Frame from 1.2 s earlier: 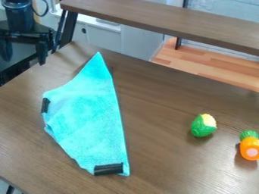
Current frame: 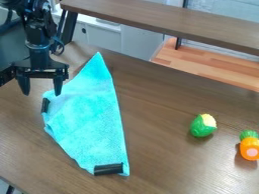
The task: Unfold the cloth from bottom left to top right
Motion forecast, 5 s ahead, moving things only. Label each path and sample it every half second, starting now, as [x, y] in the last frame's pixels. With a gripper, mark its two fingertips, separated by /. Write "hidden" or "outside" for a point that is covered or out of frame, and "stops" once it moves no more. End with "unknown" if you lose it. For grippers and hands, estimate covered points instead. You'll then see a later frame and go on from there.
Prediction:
turquoise cloth with black tabs: [89, 117] [89, 117] [89, 117] [88, 117] [86, 117] [85, 118] [89, 120] [92, 118] [96, 115] [98, 114] [100, 112]
black robot gripper: [26, 95]/[57, 96] [25, 102]/[55, 104] [27, 107]/[53, 110] [35, 111]/[48, 112] [42, 105]/[46, 105] [54, 90]/[58, 91] [84, 90]/[88, 91] [101, 88]/[105, 90] [116, 82]/[120, 84] [129, 78]/[133, 79] [142, 75]/[146, 76]

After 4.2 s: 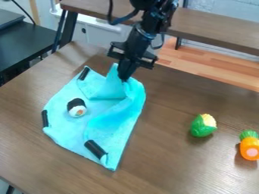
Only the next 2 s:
turquoise cloth with black tabs: [97, 115] [99, 113] [101, 111] [106, 110] [113, 109]
toy sushi roll: [76, 108] [76, 108] [76, 108] [79, 107] [83, 107]
black robot gripper: [121, 79]/[125, 81] [134, 77]/[138, 78] [147, 74]/[151, 75] [158, 73]/[162, 74] [168, 73]/[172, 75]

